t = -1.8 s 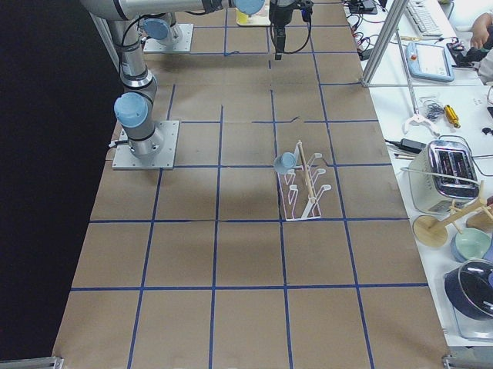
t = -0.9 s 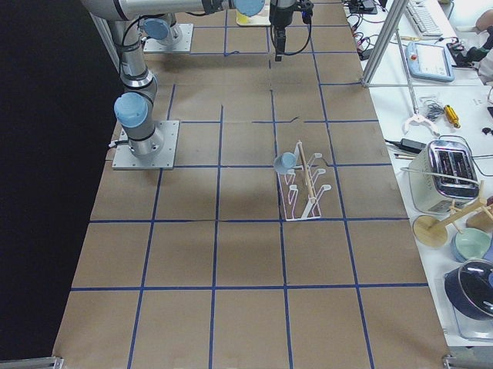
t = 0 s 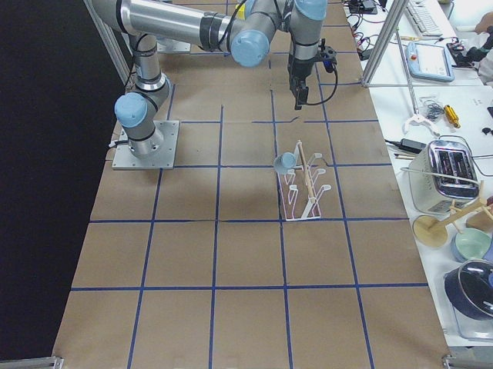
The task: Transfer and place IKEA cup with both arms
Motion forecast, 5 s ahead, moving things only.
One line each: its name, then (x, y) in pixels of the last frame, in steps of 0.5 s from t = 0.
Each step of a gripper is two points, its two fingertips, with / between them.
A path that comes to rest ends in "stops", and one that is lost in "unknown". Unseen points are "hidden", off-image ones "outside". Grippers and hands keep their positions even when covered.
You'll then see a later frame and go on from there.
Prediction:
light blue cup: (285, 162) (285, 162) (285, 162) (285, 162) (285, 162) (285, 162) (285, 161) (285, 160) (285, 159) (283, 149) (280, 134)
black gripper: (298, 110)/(297, 102) (296, 131)/(295, 122) (293, 152)/(292, 142) (291, 165)/(291, 154) (290, 166)/(290, 156) (289, 168)/(289, 158) (289, 168)/(288, 158) (289, 166)/(288, 156) (289, 164)/(288, 155) (287, 153)/(286, 144) (283, 137)/(282, 128)

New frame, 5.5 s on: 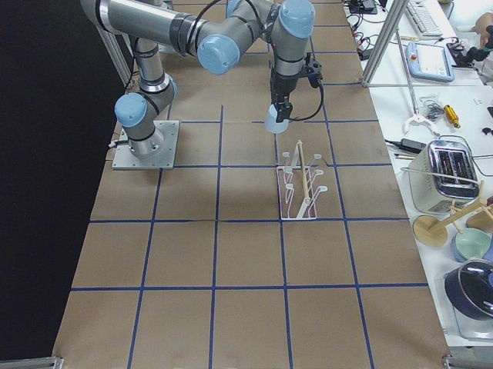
black gripper: (280, 121)/(279, 114) (275, 90)/(275, 83) (271, 58)/(270, 52) (266, 33)/(262, 30) (264, 23)/(258, 22) (263, 19)/(256, 19) (262, 15)/(254, 15) (262, 15)/(253, 15) (263, 16)/(255, 16) (265, 19)/(256, 18) (267, 30)/(260, 26)

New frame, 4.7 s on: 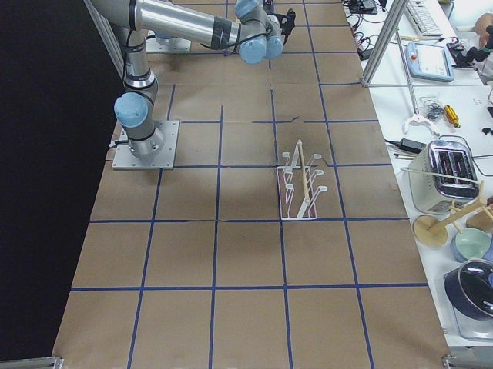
black gripper: (266, 20)/(257, 18) (268, 36)/(262, 32) (270, 49)/(266, 45) (271, 63)/(270, 57) (273, 65)/(273, 60) (275, 64)/(275, 59) stops

